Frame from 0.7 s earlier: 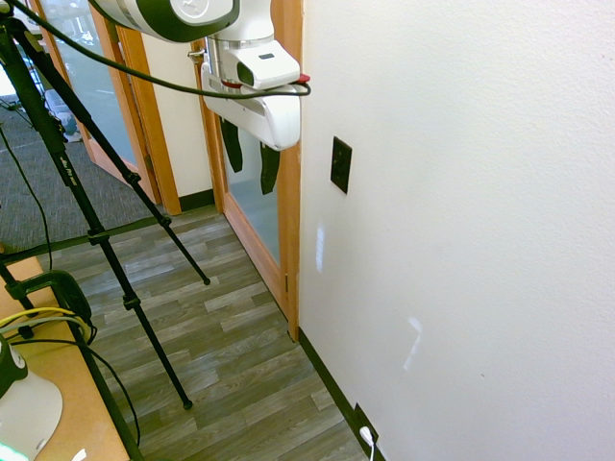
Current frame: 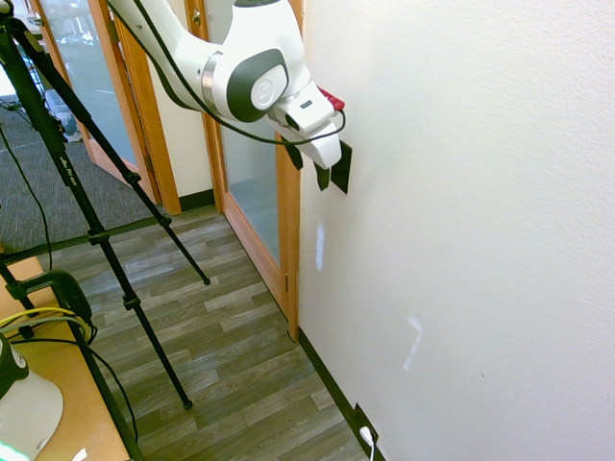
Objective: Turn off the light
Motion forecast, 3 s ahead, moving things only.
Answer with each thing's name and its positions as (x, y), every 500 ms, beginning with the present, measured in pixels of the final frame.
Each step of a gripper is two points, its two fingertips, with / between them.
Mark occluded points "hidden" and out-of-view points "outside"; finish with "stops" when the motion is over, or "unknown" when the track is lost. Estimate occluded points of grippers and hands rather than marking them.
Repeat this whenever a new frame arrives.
robot gripper: (299, 170)/(323, 190) (314, 162)/(337, 182) (325, 158)/(342, 176) (331, 165)/(340, 176) (332, 175)/(337, 180) (330, 183)/(335, 186) (329, 191)/(332, 191)

